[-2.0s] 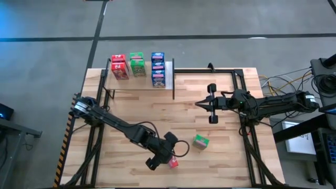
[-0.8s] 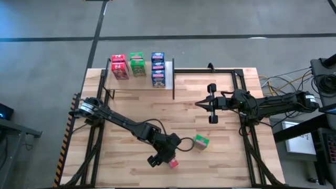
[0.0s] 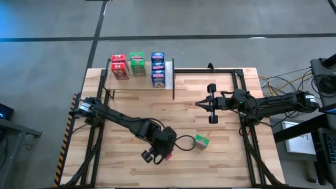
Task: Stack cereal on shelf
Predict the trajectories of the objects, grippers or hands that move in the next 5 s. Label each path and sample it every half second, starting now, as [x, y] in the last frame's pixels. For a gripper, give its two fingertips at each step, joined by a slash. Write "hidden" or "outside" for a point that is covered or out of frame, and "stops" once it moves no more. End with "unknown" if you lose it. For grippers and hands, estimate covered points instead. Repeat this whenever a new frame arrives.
red cereal box: [166, 155] [157, 134] [147, 114] [133, 92] [124, 84] [124, 84] [124, 84] [124, 84] [122, 81] stops
robot's left gripper: [167, 151]/[163, 154] [159, 137]/[156, 141] [149, 113]/[147, 118] [129, 86]/[130, 92] [122, 81]/[123, 86] [123, 81]/[123, 86] [122, 81]/[123, 86] [123, 81]/[123, 85] [121, 77]/[122, 84] [120, 75]/[121, 82] [119, 74]/[120, 81]

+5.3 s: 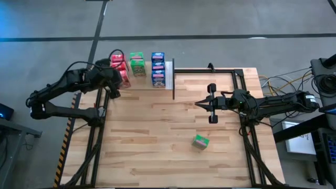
robot's left gripper: [119, 73]/[122, 80] [121, 82]/[123, 85] [116, 80]/[118, 82] [128, 84]/[129, 87] [133, 77]/[134, 79] [132, 78]/[133, 80] [140, 87]/[141, 90] [142, 94]/[142, 97] [149, 104]/[149, 107] [168, 117]/[168, 121] [184, 127]/[183, 130]
robot's right gripper: [195, 104]/[195, 104] [195, 104]/[195, 104] [195, 104]/[195, 104] [195, 104]/[195, 104] [195, 104]/[195, 104] [195, 104]/[195, 104] [194, 104]/[194, 104] [194, 101]/[194, 101] [194, 100]/[194, 100] [199, 106]/[199, 106] [204, 121]/[204, 121]

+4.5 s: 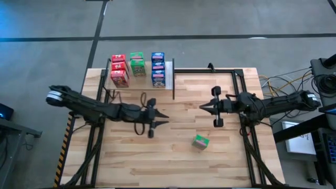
green cereal box: [201, 142] [201, 142] [201, 142] [201, 142] [201, 142] [201, 142] [200, 142] [199, 142] [196, 141] [189, 135] [162, 109]
robot's left gripper: [168, 117]/[168, 121] [184, 127]/[183, 130] [194, 134]/[193, 140] [202, 135]/[200, 146] [203, 134]/[201, 145] [202, 135]/[201, 144] [202, 136]/[200, 145] [202, 136]/[200, 145] [201, 138]/[200, 143] [190, 131]/[188, 137] [153, 98]/[154, 104]
robot's right gripper: [199, 106]/[199, 106] [204, 121]/[204, 121] [217, 125]/[217, 125] [217, 124]/[217, 124] [217, 124]/[217, 124] [217, 124]/[217, 124] [217, 124]/[217, 124] [217, 124]/[217, 124] [217, 124]/[217, 124] [217, 124]/[217, 124] [216, 120]/[216, 120]

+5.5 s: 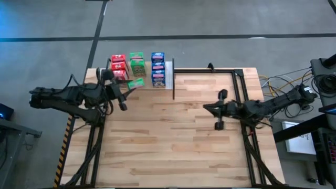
robot's left gripper: [133, 81]/[136, 87] [136, 81]/[138, 87] [138, 84]/[140, 90] [137, 84]/[139, 91] [138, 85]/[139, 91] [139, 83]/[141, 89] [139, 82]/[141, 88] [139, 81]/[141, 88] [130, 74]/[134, 84] [124, 70]/[129, 80] [123, 70]/[128, 79]
robot's right gripper: [203, 106]/[203, 106] [187, 98]/[187, 98] [172, 91]/[172, 91] [155, 86]/[155, 85] [148, 87]/[148, 82] [145, 90]/[144, 79] [144, 88]/[142, 80] [144, 87]/[143, 81] [143, 87]/[143, 81] [139, 85]/[139, 79] [140, 83]/[140, 77]

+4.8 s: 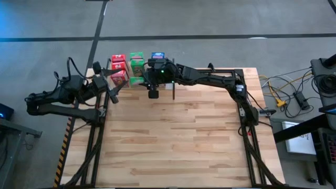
robot's left gripper: [123, 69]/[128, 79] [123, 70]/[128, 80] [124, 70]/[129, 80] [124, 70]/[129, 80] [127, 74]/[132, 84] [138, 90]/[140, 100] [143, 94]/[145, 100] [142, 88]/[144, 92] [145, 91]/[145, 91] [145, 89]/[145, 89] [145, 87]/[145, 87]
robot's right gripper: [140, 83]/[140, 77] [139, 84]/[139, 77] [139, 83]/[139, 76] [139, 80]/[139, 73] [141, 77]/[142, 69] [154, 86]/[153, 82] [164, 94]/[164, 94] [174, 97]/[174, 96] stops

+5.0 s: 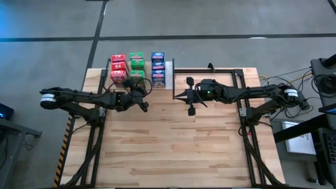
robot's left gripper: [145, 87]/[145, 87] [146, 88]/[146, 88] [135, 92]/[135, 92] [125, 92]/[125, 92] stops
robot's right gripper: [174, 98]/[174, 97] [175, 99]/[175, 98] [179, 98]/[179, 98] [192, 98]/[192, 98] [208, 102]/[208, 101] [214, 101]/[214, 101] [217, 103]/[217, 103] [212, 107]/[212, 106] [210, 110]/[210, 110] stops

